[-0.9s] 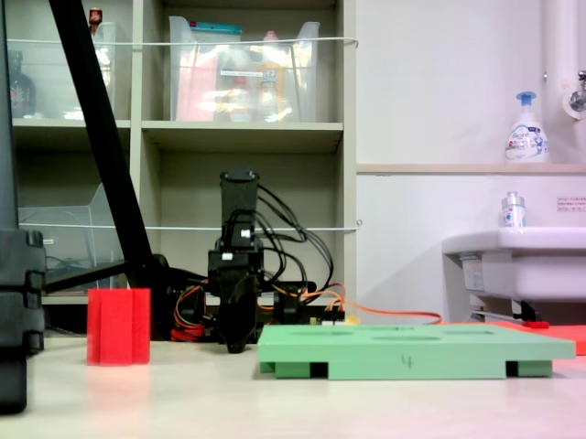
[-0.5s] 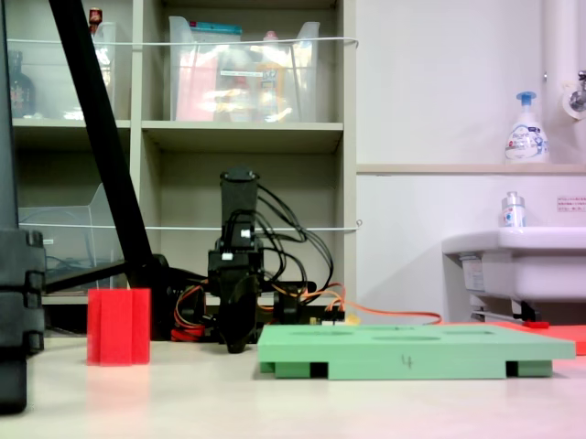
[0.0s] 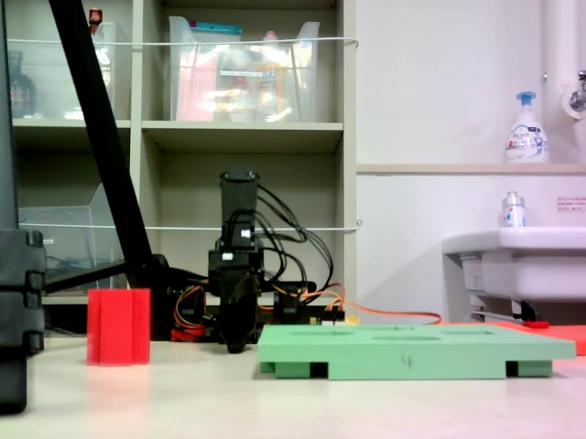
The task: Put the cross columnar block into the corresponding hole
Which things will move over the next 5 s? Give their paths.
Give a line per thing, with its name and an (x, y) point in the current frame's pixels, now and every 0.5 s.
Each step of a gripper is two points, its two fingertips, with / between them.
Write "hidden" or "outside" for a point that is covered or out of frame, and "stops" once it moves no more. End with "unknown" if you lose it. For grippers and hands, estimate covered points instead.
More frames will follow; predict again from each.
red cross-shaped block: (119, 327) (119, 327) (119, 327) (119, 327) (119, 327) (119, 327) (119, 324) (156, 275) (276, 242) (358, 267) (371, 291)
black robot gripper: (234, 349)/(236, 352) (156, 337)/(211, 350) (144, 272)/(210, 299) (132, 208)/(210, 248) (92, 248)/(191, 278) (53, 286)/(165, 315) (69, 301)/(159, 319) (124, 256)/(197, 271) (245, 230)/(314, 236) (325, 256)/(393, 258) (340, 277)/(406, 284)

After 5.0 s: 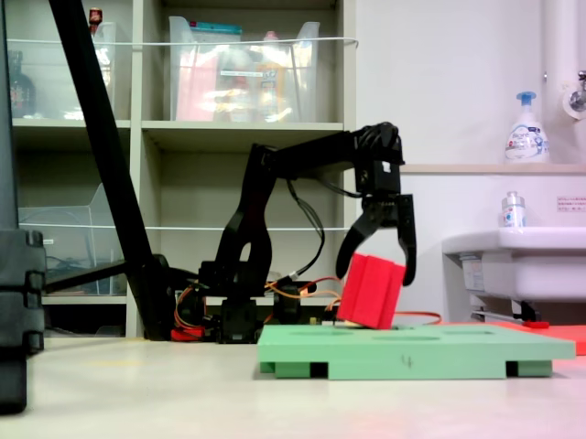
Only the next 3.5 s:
red cross-shaped block: (371, 291) (383, 292) (392, 302) (391, 309) (388, 318) stops
black robot gripper: (340, 277)/(406, 284) (352, 280)/(418, 286) (362, 288)/(428, 296) (358, 294)/(425, 306) (331, 217)/(421, 231) (252, 97)/(298, 111) (216, 154)/(224, 165) (232, 349)/(233, 352)

